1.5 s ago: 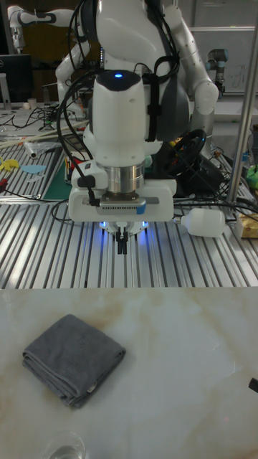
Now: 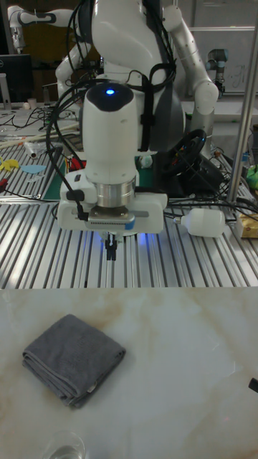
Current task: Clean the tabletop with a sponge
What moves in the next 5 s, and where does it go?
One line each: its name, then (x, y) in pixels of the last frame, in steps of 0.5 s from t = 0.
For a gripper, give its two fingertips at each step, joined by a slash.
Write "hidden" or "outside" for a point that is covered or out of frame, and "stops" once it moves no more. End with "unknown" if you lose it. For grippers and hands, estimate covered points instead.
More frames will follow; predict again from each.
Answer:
robot gripper: (109, 259)/(114, 260) (105, 270)/(110, 271) (101, 281)/(106, 282) (98, 284)/(103, 284) (95, 287)/(100, 288) (92, 290)/(96, 291) (80, 306)/(85, 307) (77, 316)/(82, 317) (75, 325)/(80, 325) (74, 333)/(79, 333) (70, 344)/(75, 344)

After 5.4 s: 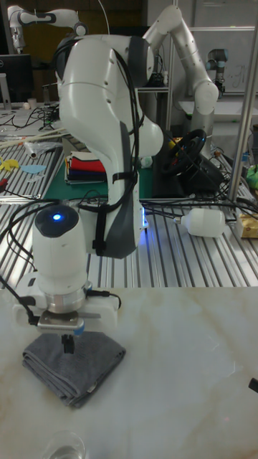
robot gripper: (67, 353)/(71, 353) (67, 354)/(72, 354) (67, 355)/(72, 355) (66, 355)/(71, 355) (64, 354)/(72, 355) (56, 354)/(79, 355) (51, 354)/(85, 355) (49, 354)/(87, 356) (48, 355)/(89, 356) (49, 356)/(90, 357) (50, 357)/(91, 359)

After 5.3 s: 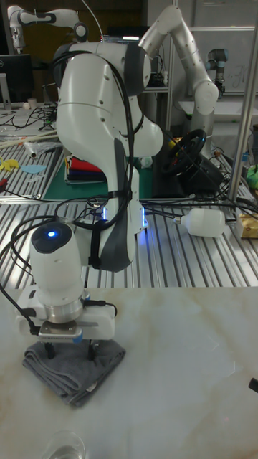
gray folded towel: (74, 361) (74, 361) (74, 361) (73, 362) (73, 362) (73, 363) (72, 363) (72, 363) (79, 355) (91, 338) (107, 332)
robot gripper: (51, 358)/(91, 360) (53, 358)/(89, 360) (55, 359)/(87, 360) (57, 359)/(85, 360) (58, 359)/(83, 360) (60, 359)/(81, 360) (62, 360)/(79, 361) (63, 360)/(79, 361) (69, 351)/(85, 352) (81, 333)/(97, 334) (98, 327)/(113, 328)

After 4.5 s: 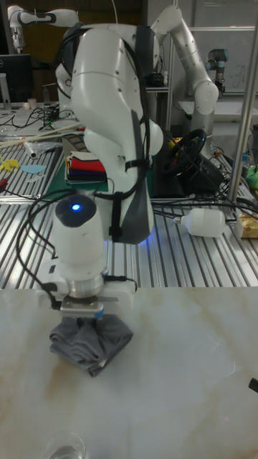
gray folded towel: (91, 338) (107, 332) (121, 327) (124, 328) (127, 329) (136, 330) (152, 331) (166, 333) (181, 335) (186, 338) (191, 342)
robot gripper: (81, 333)/(97, 334) (98, 327)/(113, 328) (111, 322)/(126, 323) (115, 323)/(129, 323) (118, 324)/(133, 324) (127, 325)/(142, 324) (144, 326)/(158, 326) (159, 328)/(173, 328) (175, 330)/(189, 330) (178, 334)/(193, 334) (182, 339)/(196, 339)

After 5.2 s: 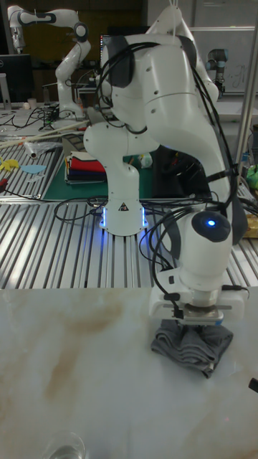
gray folded towel: (192, 343) (190, 344) (188, 344) (196, 345) (204, 346) (209, 347) (209, 346) (212, 346) (216, 349) (223, 353) (234, 361)
robot gripper: (182, 340)/(197, 340) (180, 341)/(196, 342) (178, 343)/(194, 343) (186, 343)/(202, 343) (195, 343)/(210, 344) (200, 343)/(215, 344) (200, 341)/(215, 342) (203, 342)/(217, 342) (207, 345)/(222, 345) (214, 350)/(228, 349) (225, 358)/(240, 357)

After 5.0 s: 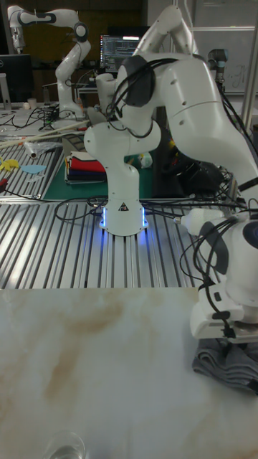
gray folded towel: (234, 361) (222, 362) (210, 363) (205, 351) (209, 346) (215, 345) (222, 344) (218, 347) (213, 352) (215, 350) (221, 345)
robot gripper: (225, 358)/(240, 357) (214, 359)/(228, 358) (202, 361)/(216, 359) (198, 348)/(212, 346) (201, 344)/(216, 342) (208, 342)/(223, 341) (215, 341)/(229, 340) (211, 344)/(226, 343) (206, 348)/(221, 346) (208, 346)/(223, 345) (214, 341)/(229, 340)

